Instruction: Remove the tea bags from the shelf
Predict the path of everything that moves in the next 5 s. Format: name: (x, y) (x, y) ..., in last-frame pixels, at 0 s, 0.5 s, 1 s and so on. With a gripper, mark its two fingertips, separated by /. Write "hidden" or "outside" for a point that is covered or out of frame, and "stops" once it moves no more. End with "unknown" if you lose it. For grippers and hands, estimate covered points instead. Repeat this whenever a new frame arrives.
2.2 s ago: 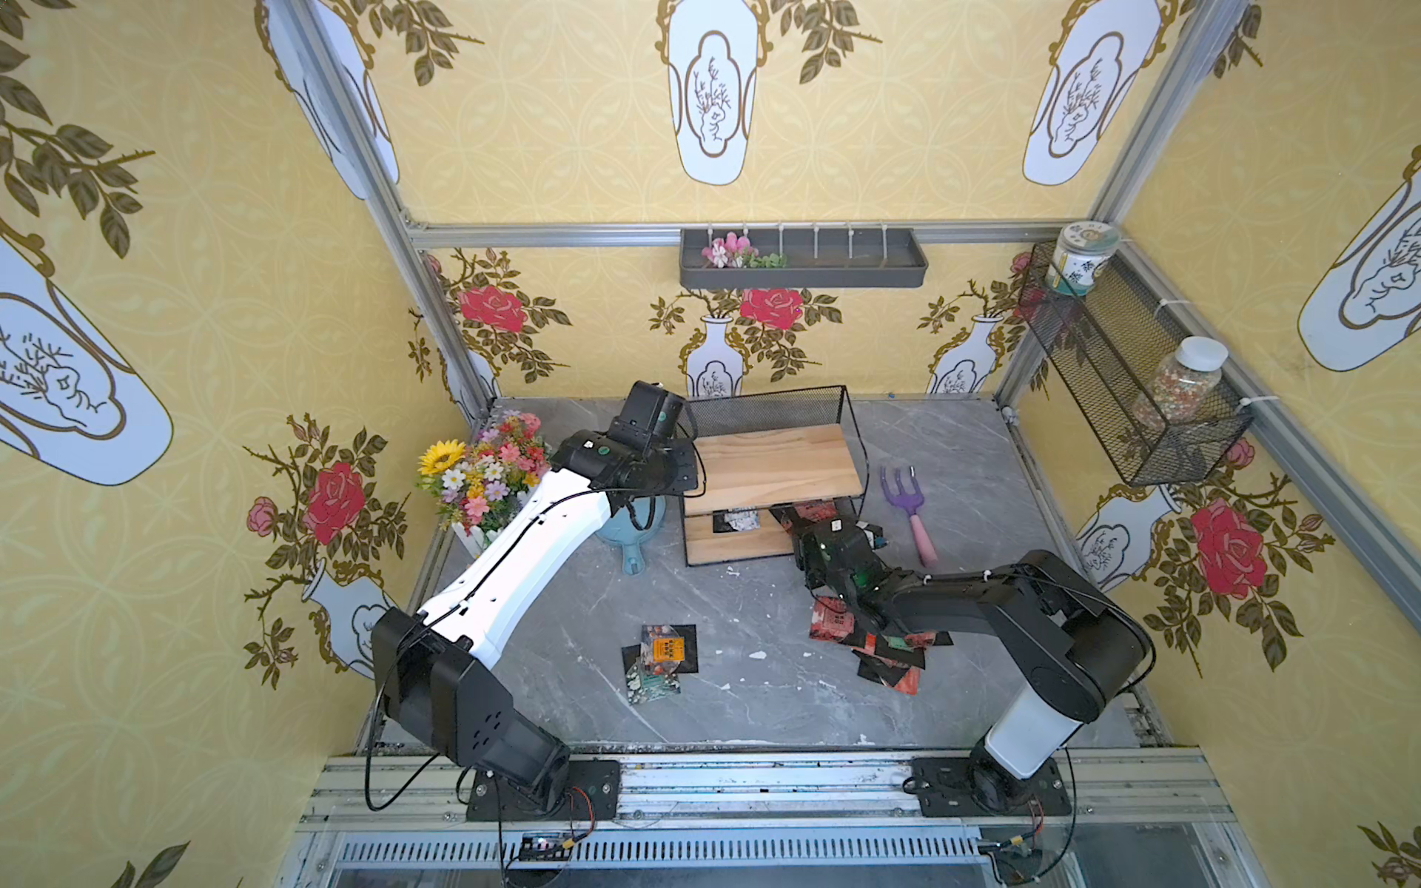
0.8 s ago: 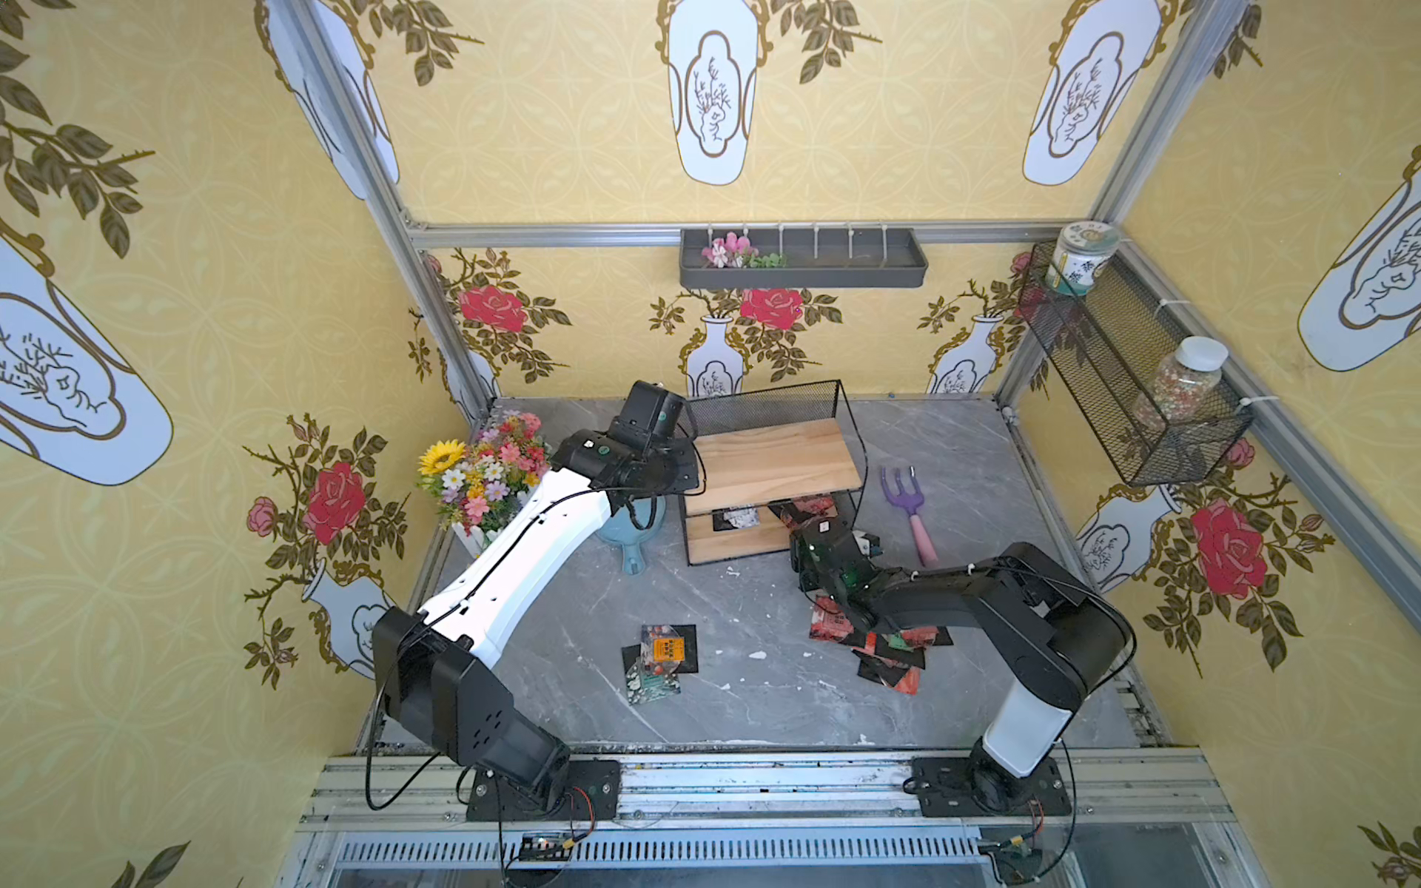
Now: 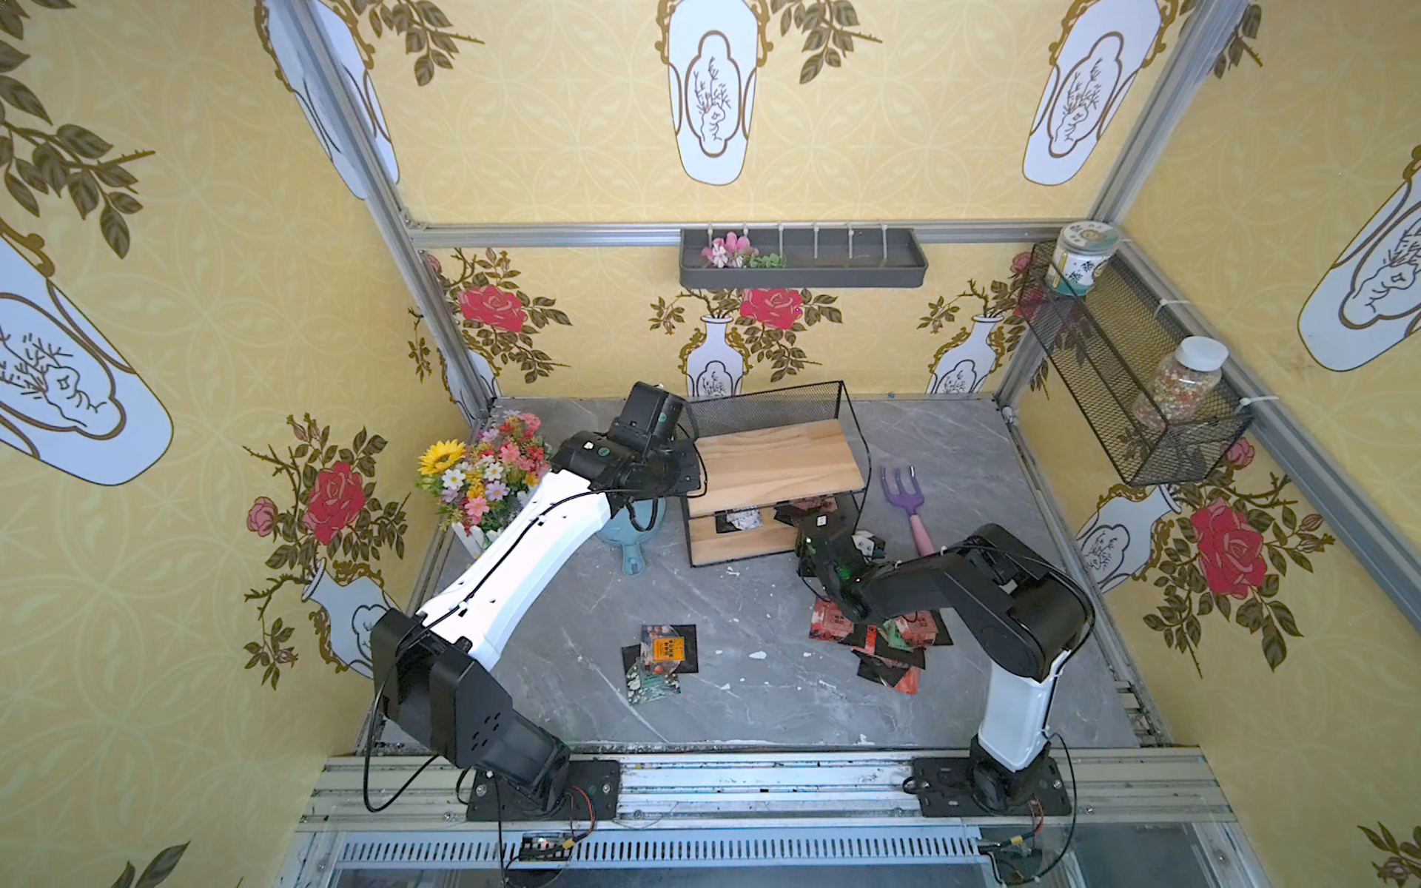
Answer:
robot's right gripper: (803, 524)/(803, 525) (794, 541)/(794, 542) (794, 523)/(794, 529) (804, 502)/(801, 510) (806, 521)/(803, 536) (798, 530)/(797, 545) (802, 534)/(801, 555) (834, 549)/(837, 575) (815, 547)/(818, 564) (811, 545)/(812, 555) (812, 540)/(812, 541)

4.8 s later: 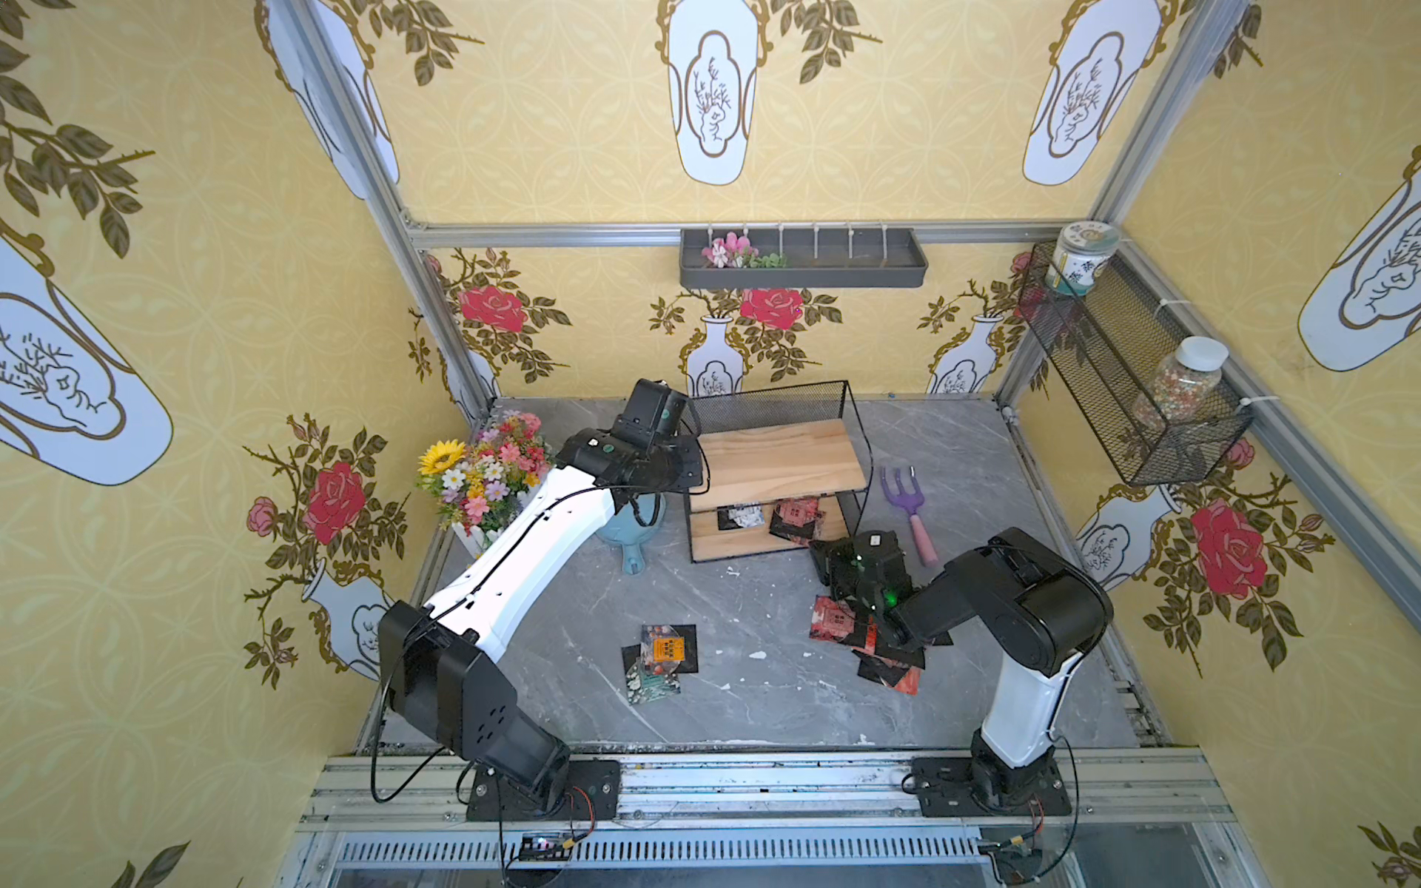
red and black tea bag: (795, 519) (789, 537) (783, 554) (777, 571) (668, 604) (658, 617) (673, 625) stops
robot's right gripper: (812, 542)/(812, 548) (808, 529)/(808, 530) (806, 541)/(806, 542) (791, 563)/(791, 563) (689, 604)/(689, 605) (691, 620)/(694, 624) (744, 576)/(751, 588) (802, 522)/(805, 529) (800, 516)/(801, 524) (798, 515)/(798, 522) (792, 502)/(791, 509)

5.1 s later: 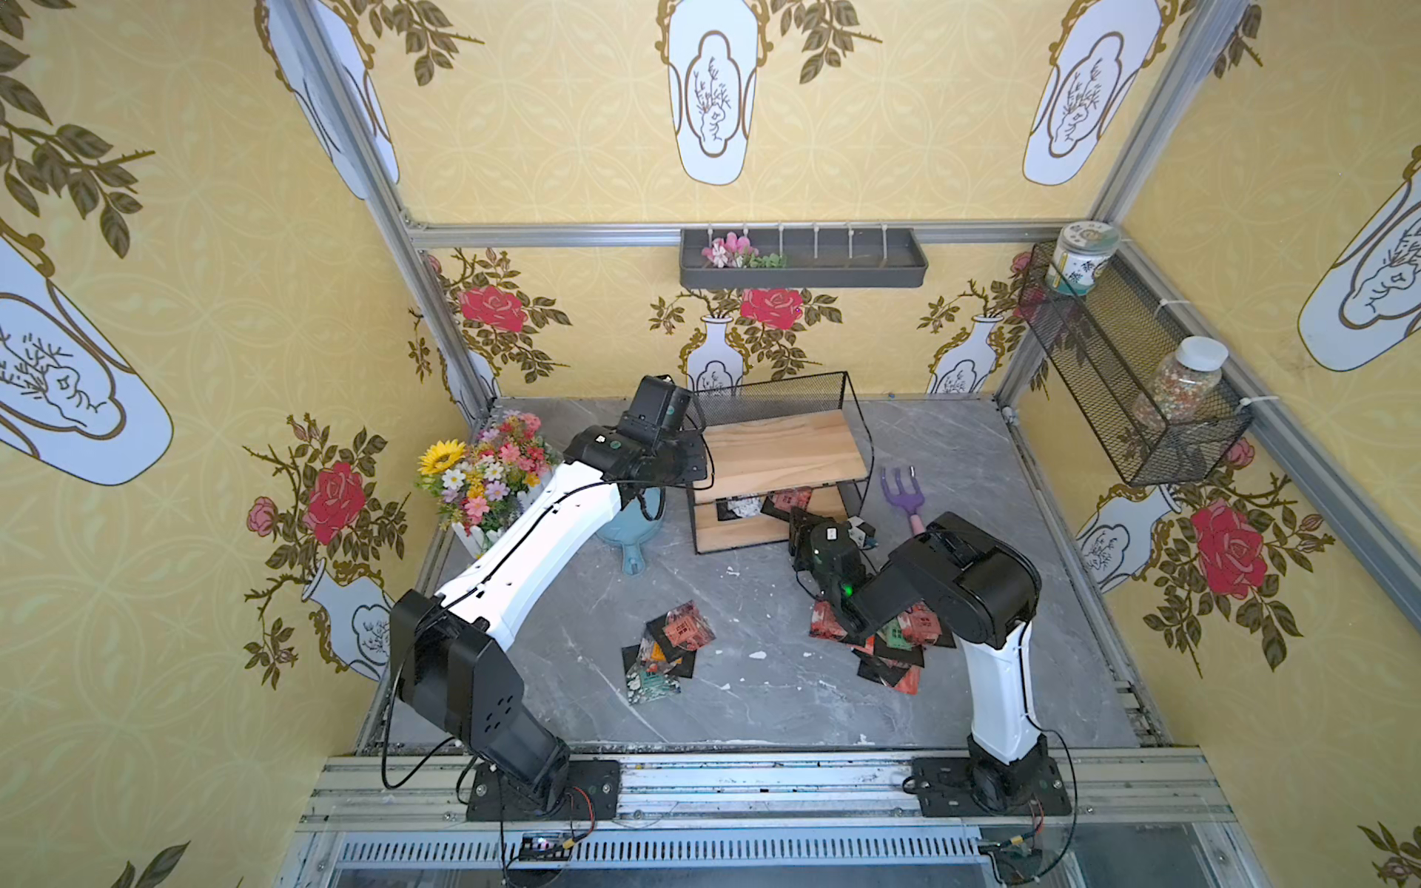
red and black tea bag: (788, 502) (793, 508) (795, 511) (795, 511) (795, 511) (795, 511) (793, 515) (791, 519) (744, 564) (674, 601) (681, 618)
robot's right gripper: (795, 508)/(794, 515) (801, 528)/(801, 534) (802, 521)/(802, 530) (813, 531)/(815, 552) (804, 530)/(804, 543) (804, 534)/(804, 537) (809, 528)/(809, 528) (805, 516)/(805, 517) (769, 555)/(769, 556) (698, 599)/(698, 600) (708, 610)/(713, 620)

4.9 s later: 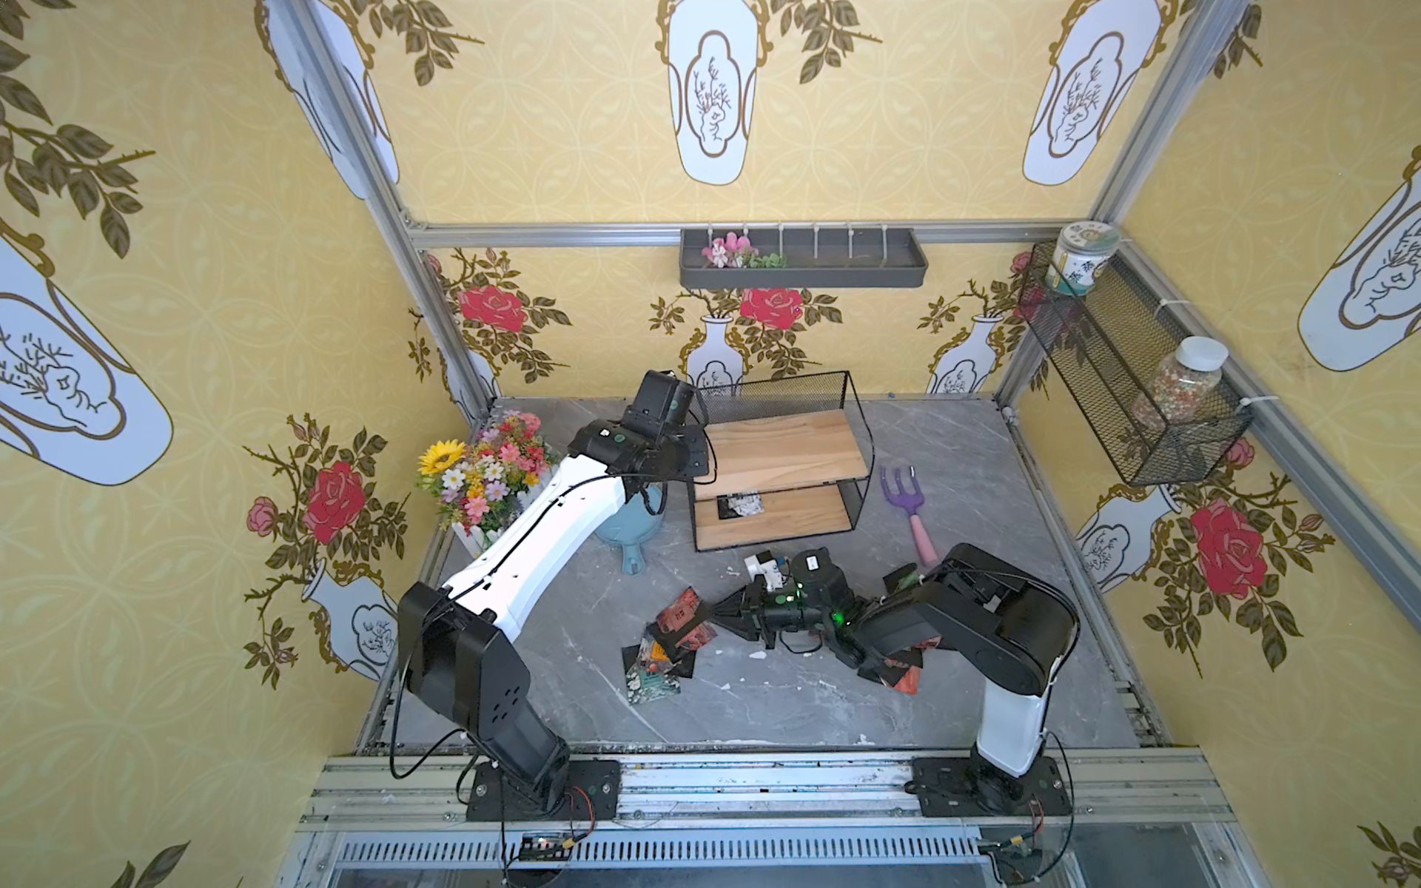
robot's right gripper: (705, 611)/(707, 615) (730, 585)/(735, 597) (745, 529)/(745, 530) (749, 503)/(749, 504) (750, 495)/(750, 495) (756, 512)/(756, 513) (768, 530)/(768, 531) (771, 522)/(771, 523) (788, 527)/(793, 549) (777, 527)/(780, 543) (779, 535)/(779, 535)

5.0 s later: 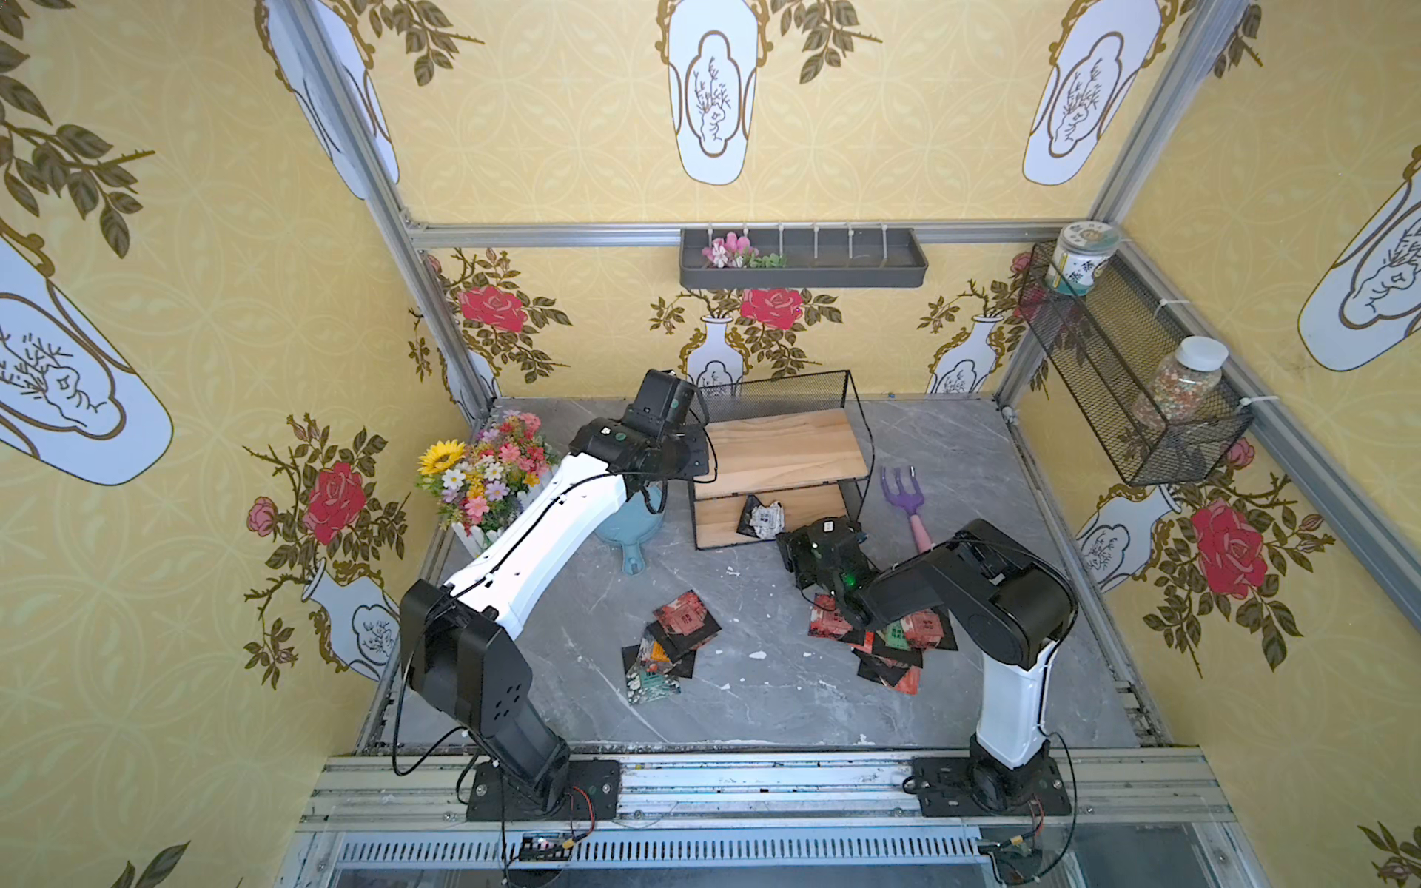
white and black tea bag: (759, 517) (757, 506) (748, 534) (707, 604) (713, 642) (725, 651) stops
robot's left gripper: (690, 457)/(693, 457) (690, 456)/(694, 456) (690, 455)/(694, 454) (690, 455)/(694, 454) (691, 453)/(695, 452) (691, 452)/(694, 451) (667, 453)/(703, 450) (612, 473)/(674, 455) (560, 546)/(618, 523) (526, 561)/(582, 544) (515, 548)/(570, 530)
robot's right gripper: (779, 535)/(779, 535) (777, 514)/(777, 515) (775, 539)/(776, 540) (732, 606)/(733, 606) (739, 640)/(739, 640) (739, 637)/(757, 642) (764, 601)/(797, 607) (880, 564)/(937, 590) (927, 540)/(990, 554) stops

